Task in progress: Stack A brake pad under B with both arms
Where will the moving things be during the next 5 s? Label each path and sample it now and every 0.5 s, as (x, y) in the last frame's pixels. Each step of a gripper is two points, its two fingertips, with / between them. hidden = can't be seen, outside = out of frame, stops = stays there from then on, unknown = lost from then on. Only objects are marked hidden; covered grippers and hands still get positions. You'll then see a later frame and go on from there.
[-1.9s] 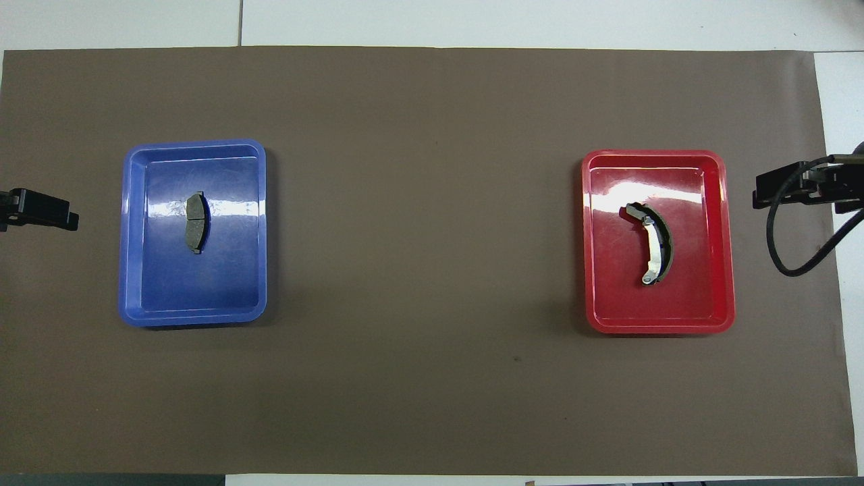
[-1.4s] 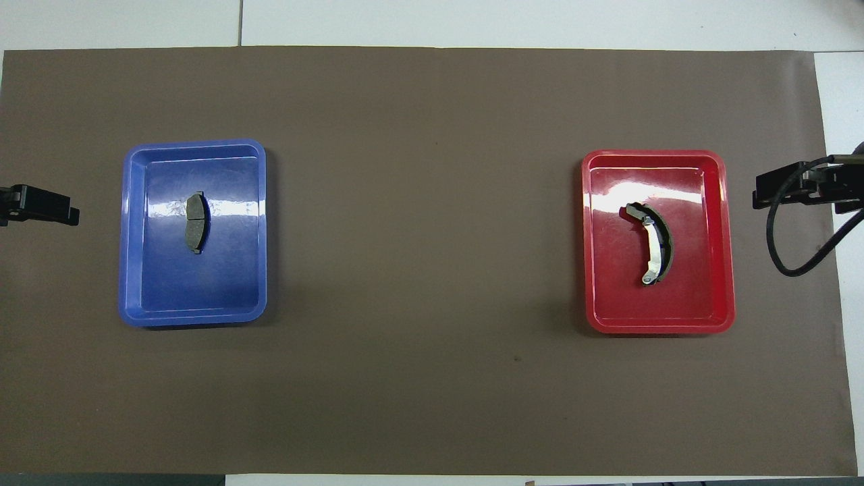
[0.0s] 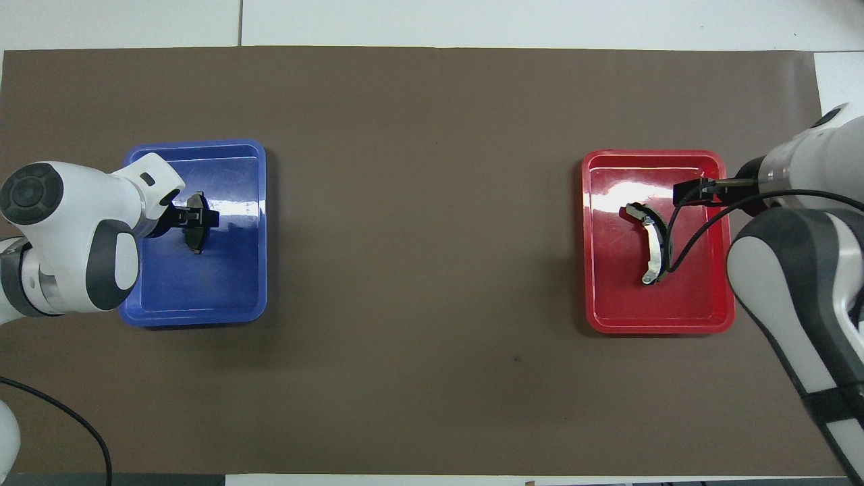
small flat grey brake pad: (197, 223) (197, 223) (201, 218) (263, 219) hidden hidden (417, 235) hidden hidden hidden hidden
curved black and silver brake shoe: (651, 243) (651, 243) (651, 243) (650, 243) (651, 240) (635, 229) (584, 221) (510, 225) (435, 233) (422, 232) (418, 235)
robot's left gripper: (212, 217)/(165, 217) (216, 217)/(183, 218) (197, 214)/(176, 215) (273, 207)/(252, 208) (391, 230)/(371, 231) (429, 228)/(406, 228) (424, 214)/(378, 215) (285, 196)/(232, 196) (141, 209)/(84, 208) (71, 214)/(6, 214) (57, 216)/outside
robot's right gripper: (741, 199)/(680, 198) (686, 230)/(637, 233) (683, 237)/(636, 243) (675, 238)/(637, 244) (667, 236)/(646, 239) (666, 215)/(643, 219) (608, 214)/(585, 218) (511, 218)/(489, 219) (451, 232)/(429, 232) (441, 232)/(419, 232) (439, 232)/(418, 233)

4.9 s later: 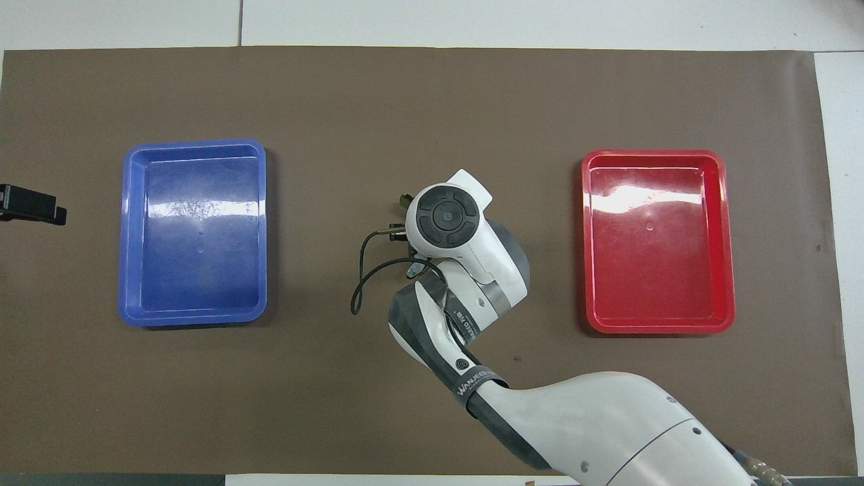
robot's right gripper: (440, 233)/(419, 234) (438, 231)/(417, 231) (444, 228)/(408, 230) (487, 198)/(437, 196) (643, 157)/(583, 152) (778, 184)/(707, 178) (825, 210)/(748, 201) (837, 212)/(759, 202) (835, 212)/(754, 211) (847, 215)/(765, 218) (855, 216)/(773, 218)

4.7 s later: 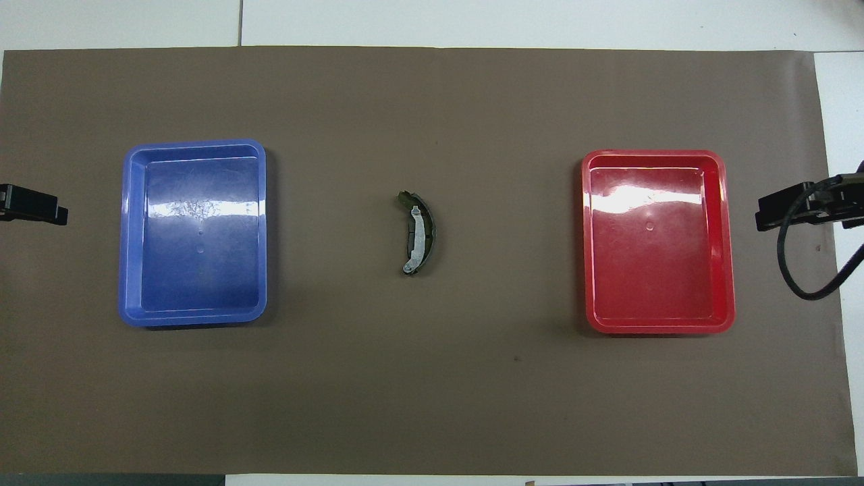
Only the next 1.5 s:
robot's right gripper: (846, 217)/(764, 220) (856, 216)/(774, 217) (860, 208)/(778, 209) (858, 207)/(776, 208)

